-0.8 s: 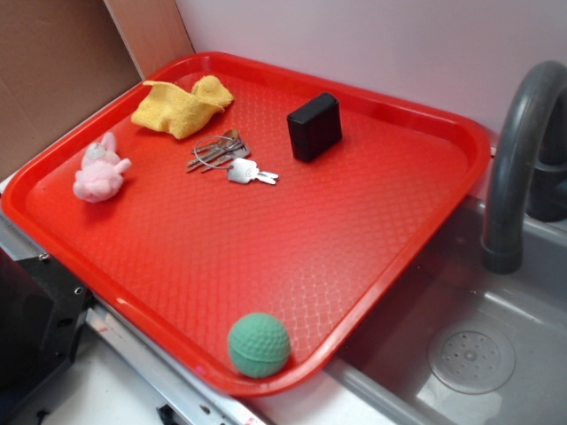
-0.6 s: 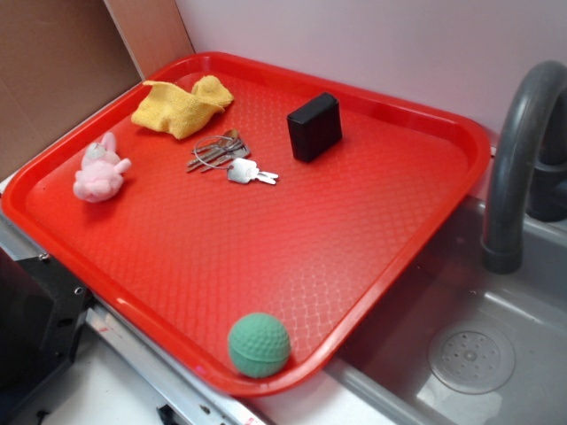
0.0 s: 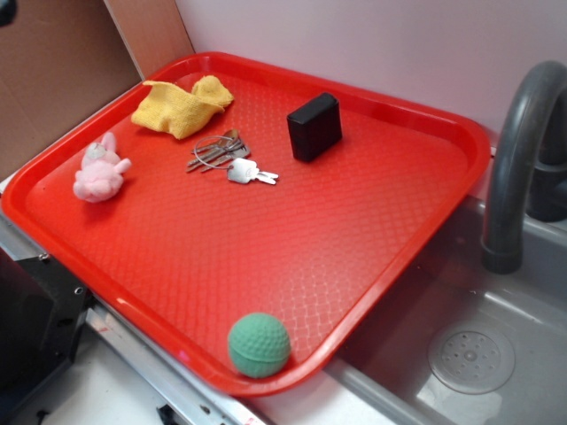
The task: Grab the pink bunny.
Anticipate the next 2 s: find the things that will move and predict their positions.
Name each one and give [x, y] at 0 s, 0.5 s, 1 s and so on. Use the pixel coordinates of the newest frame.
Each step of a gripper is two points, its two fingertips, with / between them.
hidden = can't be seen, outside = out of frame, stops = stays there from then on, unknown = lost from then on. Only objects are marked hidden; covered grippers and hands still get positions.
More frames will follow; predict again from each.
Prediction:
robot's right gripper: outside/[10, 16] [21, 106]/[94, 87] [80, 160]/[143, 151] [95, 180]/[143, 176] [97, 177]/[133, 173]

